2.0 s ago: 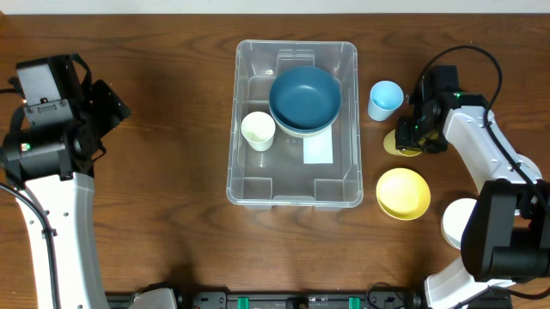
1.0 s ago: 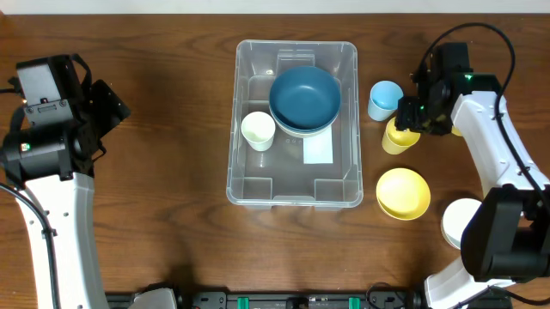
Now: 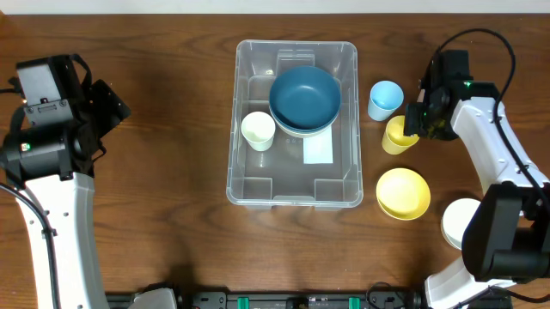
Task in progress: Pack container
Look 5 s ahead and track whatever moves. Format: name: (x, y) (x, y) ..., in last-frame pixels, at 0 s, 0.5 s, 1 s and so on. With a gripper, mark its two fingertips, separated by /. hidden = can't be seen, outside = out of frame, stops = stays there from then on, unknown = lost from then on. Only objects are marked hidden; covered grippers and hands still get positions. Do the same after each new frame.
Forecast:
yellow cup: (400, 136) (400, 136) (400, 136) (397, 109) (338, 98) (257, 104) (260, 121) (257, 130) stops
robot's right gripper: (408, 127)/(431, 130) (413, 135)/(420, 136) (415, 137)/(415, 137) (431, 117)/(431, 117) (331, 76)/(331, 76) (272, 101)/(272, 101) (277, 112)/(277, 112) (264, 112)/(285, 104) (336, 92)/(363, 90) (487, 106)/(520, 120) (496, 126)/(520, 143)

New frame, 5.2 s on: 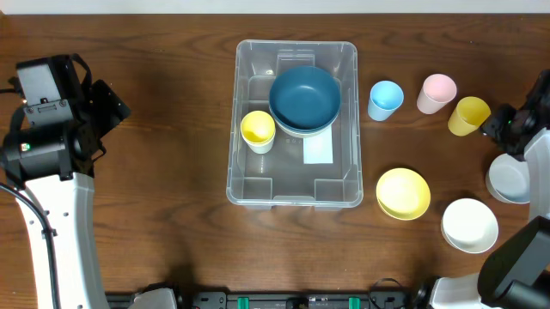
yellow cup: (469, 116) (469, 116) (469, 118) (476, 117) (406, 83) (292, 114) (258, 130) (261, 125) (260, 125) stops
robot's right gripper: (491, 125)/(512, 141) (489, 121)/(506, 136) (473, 125)/(486, 137) (489, 125)/(489, 125) (422, 82)/(422, 82) (300, 106)/(300, 106) (269, 120)/(269, 120) (276, 113)/(276, 113) (277, 113)/(277, 112) (264, 110)/(283, 100) (357, 74)/(380, 74)

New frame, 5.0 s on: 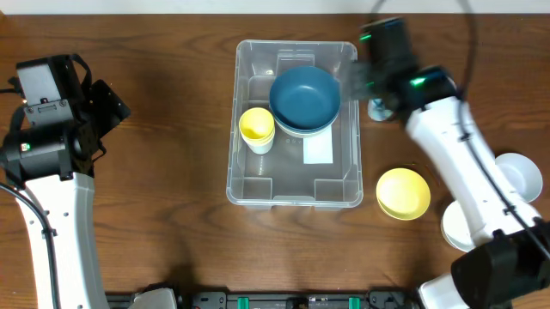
pink cup: (437, 94) (437, 94) (437, 95) (429, 99) (378, 88) (297, 134) (297, 147) (301, 147) (302, 149) (305, 149) (307, 149)
robot's right gripper: (366, 73)/(390, 74) (470, 85)/(494, 96) (447, 98)/(469, 107) (455, 108)/(455, 108) (387, 87)/(387, 87) (309, 127)/(309, 127) (311, 142)/(311, 141) (315, 141)/(316, 141) (313, 142)/(320, 140) (314, 124)/(326, 120) (366, 88)/(386, 87)

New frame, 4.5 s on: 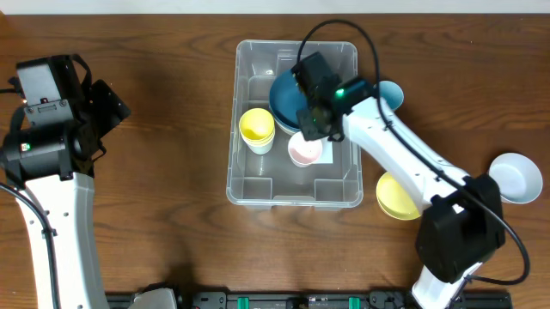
light blue cup: (385, 100) (385, 100) (385, 100) (384, 103) (367, 110) (338, 118) (314, 128) (310, 140) (307, 148) stops
robot's right gripper: (314, 124)/(326, 120) (366, 88)/(386, 87) (398, 92)/(418, 96) (392, 109)/(399, 110) (405, 115)/(405, 115) (374, 98)/(374, 98) (324, 131)/(324, 131) (313, 140)/(332, 134) (311, 138)/(330, 133) (310, 138)/(328, 133) (320, 146)/(323, 145)

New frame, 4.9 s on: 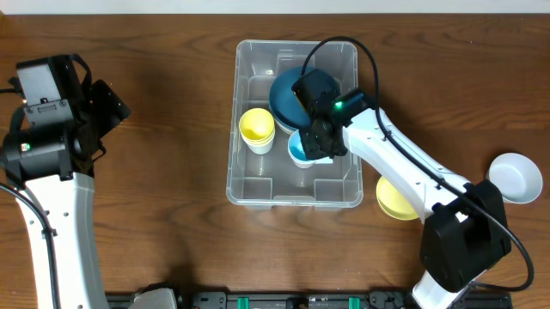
yellow bowl: (403, 194) (403, 194) (403, 194) (403, 194) (403, 194) (403, 194) (403, 194) (403, 194) (404, 192) (398, 180) (380, 158)
robot's right gripper: (319, 146)/(324, 145) (322, 148)/(322, 148) (325, 147)/(325, 147) (325, 148)/(325, 148) (313, 143)/(334, 139) (351, 116)/(376, 114) (458, 129)/(486, 143) (428, 176)/(451, 188) (416, 177)/(441, 185) (420, 184)/(421, 184) (425, 146)/(425, 146)

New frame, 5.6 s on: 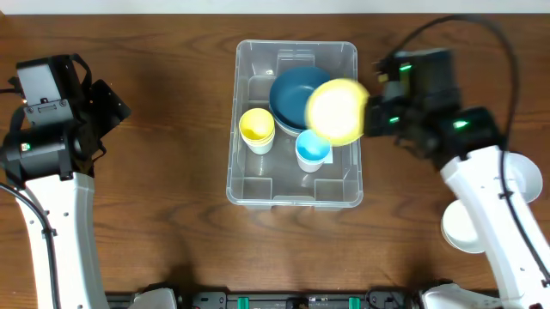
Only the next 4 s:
yellow bowl: (339, 112) (271, 159) (275, 172) stops
robot's right gripper: (362, 109)/(362, 109) (294, 144)/(294, 144) (284, 156)/(296, 149) (401, 141)/(429, 144) (503, 145)/(530, 167) (501, 181)/(517, 208) (522, 206)/(526, 233) (530, 199)/(531, 222) (524, 203)/(524, 208)

